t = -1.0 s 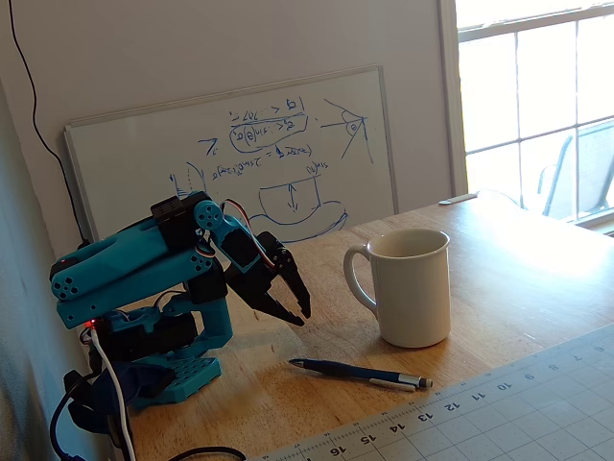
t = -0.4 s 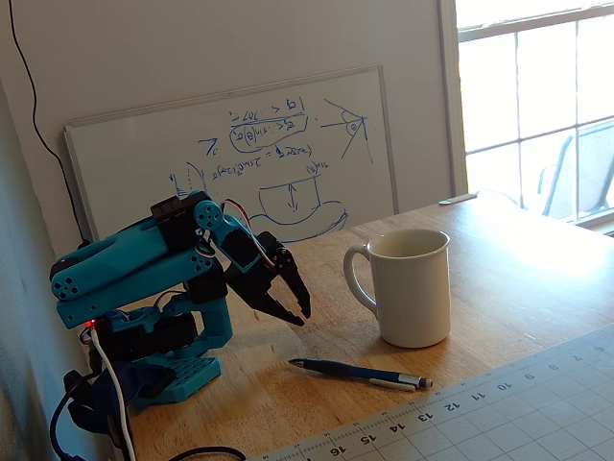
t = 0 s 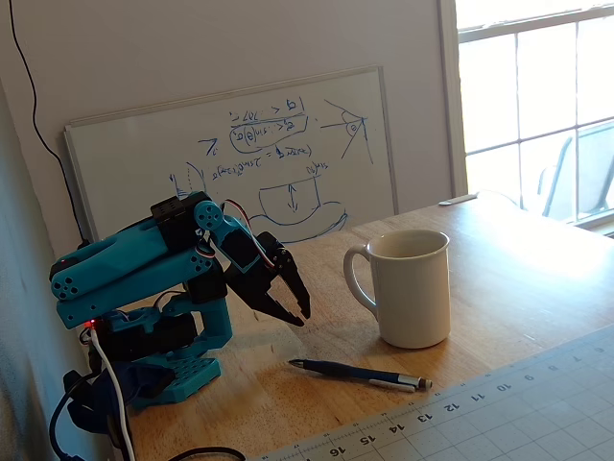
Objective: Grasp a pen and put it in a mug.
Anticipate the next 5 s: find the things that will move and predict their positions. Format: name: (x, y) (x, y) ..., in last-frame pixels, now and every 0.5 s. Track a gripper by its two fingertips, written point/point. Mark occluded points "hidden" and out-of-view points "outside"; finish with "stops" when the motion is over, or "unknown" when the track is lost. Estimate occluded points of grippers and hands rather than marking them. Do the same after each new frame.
dark blue pen: (361, 375) (361, 375) (361, 375) (361, 375) (361, 375) (361, 375) (361, 375) (361, 373) (361, 371) (362, 370) (383, 324)
black robot gripper: (303, 325)/(309, 318) (314, 308)/(320, 301) (319, 302)/(322, 296) (325, 298)/(324, 294) (347, 312)/(352, 300) (335, 348)/(343, 330) (323, 383)/(333, 360) (324, 379)/(332, 361) (325, 375)/(332, 361) (326, 371)/(331, 362) (348, 333)/(352, 325)

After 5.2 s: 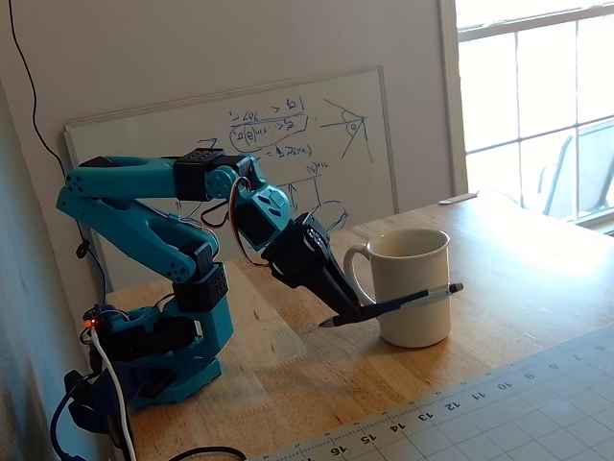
dark blue pen: (391, 305) (397, 181) (393, 101) (385, 106) (385, 118) (387, 130) (389, 183) (398, 238) (428, 264) (418, 256) (422, 259)
black robot gripper: (357, 318)/(360, 310) (369, 212)/(371, 206) (376, 123)/(384, 103) (381, 101)/(378, 84) (380, 98)/(379, 89) (382, 109)/(381, 101) (386, 160)/(387, 150) (388, 207)/(390, 195) (384, 210)/(387, 196) (362, 199)/(366, 181) (332, 241)/(337, 229)

